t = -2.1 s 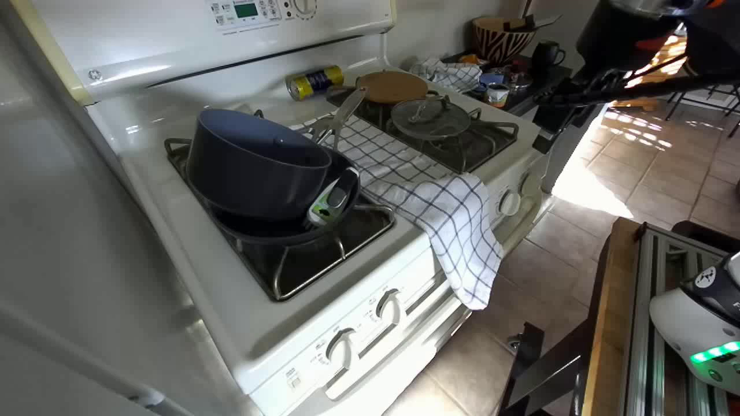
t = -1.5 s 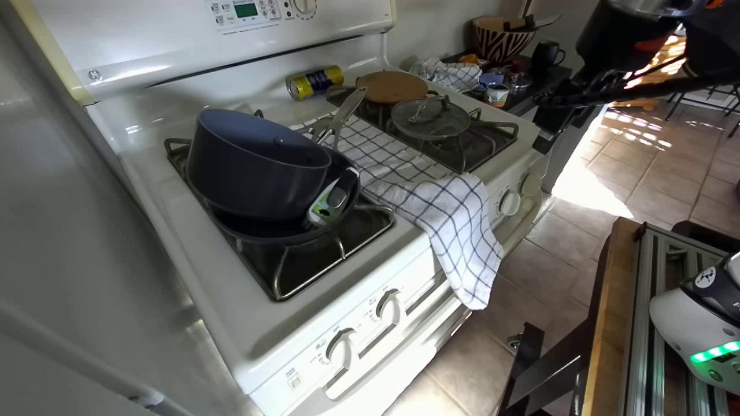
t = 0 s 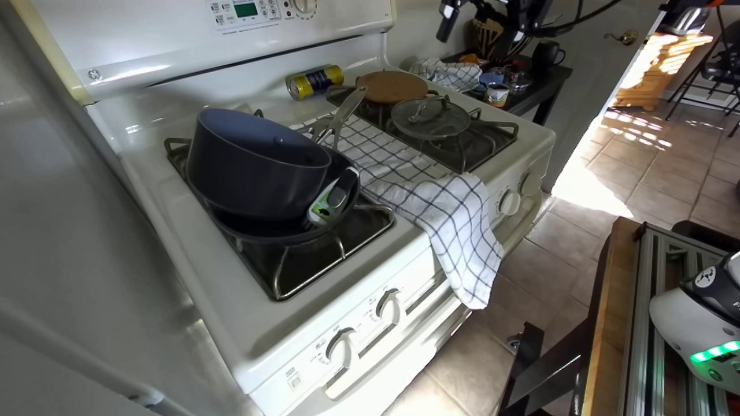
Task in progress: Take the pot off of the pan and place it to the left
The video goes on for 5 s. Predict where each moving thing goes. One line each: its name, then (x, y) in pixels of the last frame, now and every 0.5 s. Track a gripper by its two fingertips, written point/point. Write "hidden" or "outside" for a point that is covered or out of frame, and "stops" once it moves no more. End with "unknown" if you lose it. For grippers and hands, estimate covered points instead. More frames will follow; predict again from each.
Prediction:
gripper: (494, 58)/(443, 44) (471, 51)/(418, 33) (441, 70)/(383, 56) (368, 87)/(308, 73) (359, 86)/(297, 70) (341, 117)/(282, 102) (341, 145)/(287, 134) (339, 141)/(285, 129) (318, 125)/(259, 108) (314, 138)/(258, 111) (353, 135)/(304, 104)

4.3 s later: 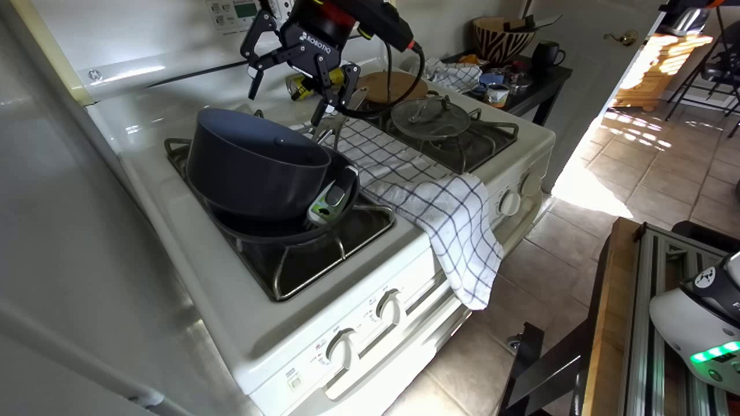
dark saucepan: (259, 164) (259, 164) (259, 164) (259, 164) (257, 165) (256, 166) (250, 161) (249, 157) (259, 132) (277, 100) (290, 71)
green and white scrub brush: (330, 199) (330, 199) (330, 199) (330, 199) (330, 199) (330, 199) (325, 200) (321, 201) (316, 202) stops
gripper: (312, 124)/(255, 101) (334, 144)/(282, 115) (360, 132)/(311, 100) (352, 154)/(308, 130) (329, 160)/(305, 149) (323, 168)/(301, 160) (315, 171)/(311, 170) (315, 170)/(312, 169) (323, 144)/(320, 143) (333, 105)/(330, 104) (344, 76)/(341, 76)

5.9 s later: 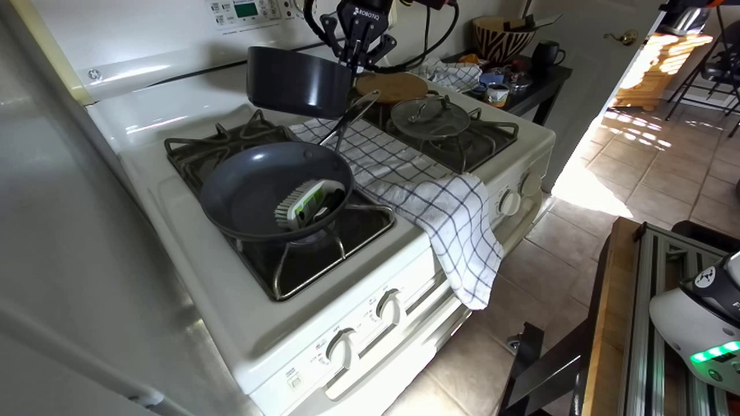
dark saucepan: (301, 83) (320, 78) (340, 73) (357, 71) (369, 66) (381, 65) (389, 61) (395, 55) (395, 55) stops
gripper: (348, 86)/(345, 85) (361, 78)/(359, 77) (385, 67)/(383, 67) (400, 66)/(397, 66) (410, 57)/(408, 57) (423, 53)/(420, 53) (429, 50)/(426, 50) (436, 40)/(434, 40) (429, 41)/(426, 41) (428, 45)/(426, 45) (430, 47)/(427, 47)

